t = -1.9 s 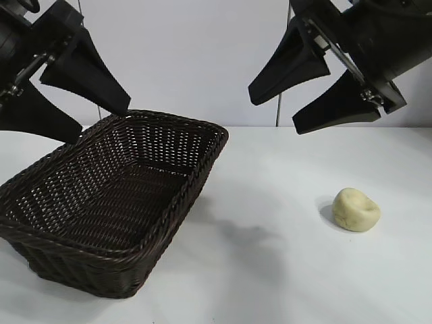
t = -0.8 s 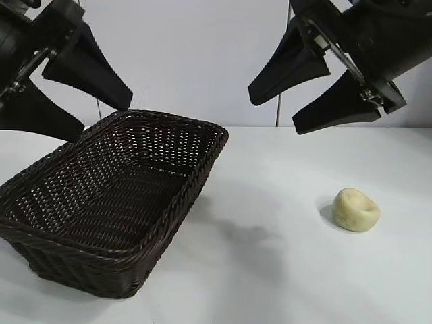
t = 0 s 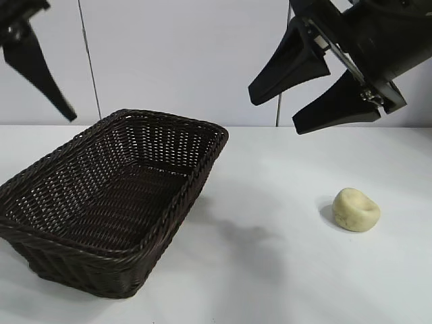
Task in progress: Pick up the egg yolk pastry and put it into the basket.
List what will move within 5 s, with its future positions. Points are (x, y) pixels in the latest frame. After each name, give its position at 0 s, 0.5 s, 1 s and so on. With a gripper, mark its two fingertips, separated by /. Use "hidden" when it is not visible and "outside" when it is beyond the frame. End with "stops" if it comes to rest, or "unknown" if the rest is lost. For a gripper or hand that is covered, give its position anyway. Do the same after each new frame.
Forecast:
dark brown wicker basket: (113, 201) (113, 201) (113, 201) (113, 201) (113, 201) (132, 207) (131, 200) (144, 168) (158, 180) (163, 187) (161, 200)
left gripper: (73, 119)/(0, 165) (57, 176)/(0, 227) (60, 200)/(0, 258) (66, 214)/(9, 279) (75, 231)/(25, 293) (54, 245)/(47, 268) (43, 230)/(36, 252) (50, 193)/(38, 208) (71, 183)/(57, 191) (85, 181)/(71, 187) (86, 192)/(71, 197)

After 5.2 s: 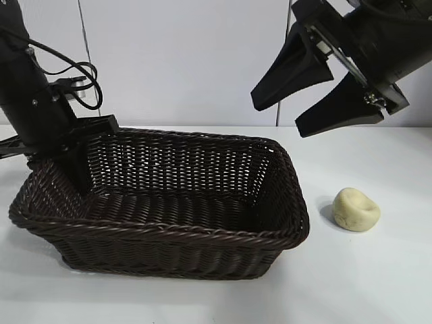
left gripper: (86, 195)/(71, 200) (74, 170)/(43, 176) (62, 145)/(16, 152) (45, 131)/(0, 138) outside outside outside outside outside outside outside
right gripper: (254, 103)/(298, 130) (254, 103)/(298, 130) (254, 103)/(298, 130) (255, 103)/(299, 130) (255, 104)/(299, 131) (255, 104)/(299, 131) (255, 104)/(299, 131) (255, 104)/(299, 131) (287, 114)/(332, 137) (326, 128)/(374, 145) (349, 148)/(398, 160)

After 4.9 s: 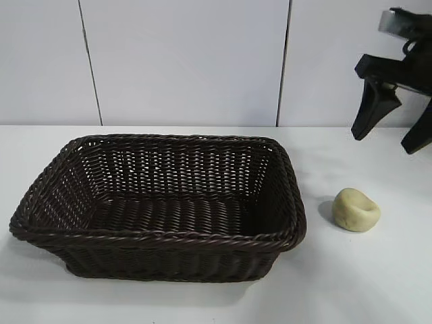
pale yellow egg yolk pastry: (356, 210) (355, 210) (357, 211) (357, 187) (343, 109) (251, 103) (173, 158) (158, 209) (151, 218) stops
right gripper: (356, 138)/(406, 151) (327, 180)/(374, 192) (336, 202)/(369, 205) (347, 181)/(370, 174) (334, 102)/(363, 92) (244, 94)/(272, 86) (168, 152)/(191, 142) (149, 198)/(178, 190) (135, 182)/(187, 186) (188, 133)/(240, 136) (274, 122)/(321, 121)

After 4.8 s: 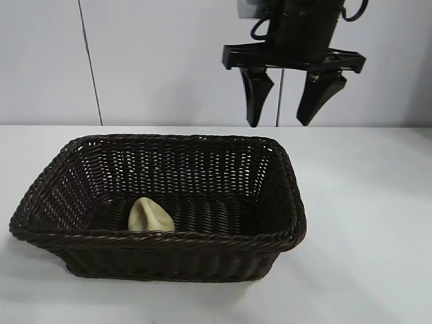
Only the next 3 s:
right gripper: (253, 126)/(304, 124) (320, 116)/(359, 115) (386, 106)/(414, 106) outside outside outside outside

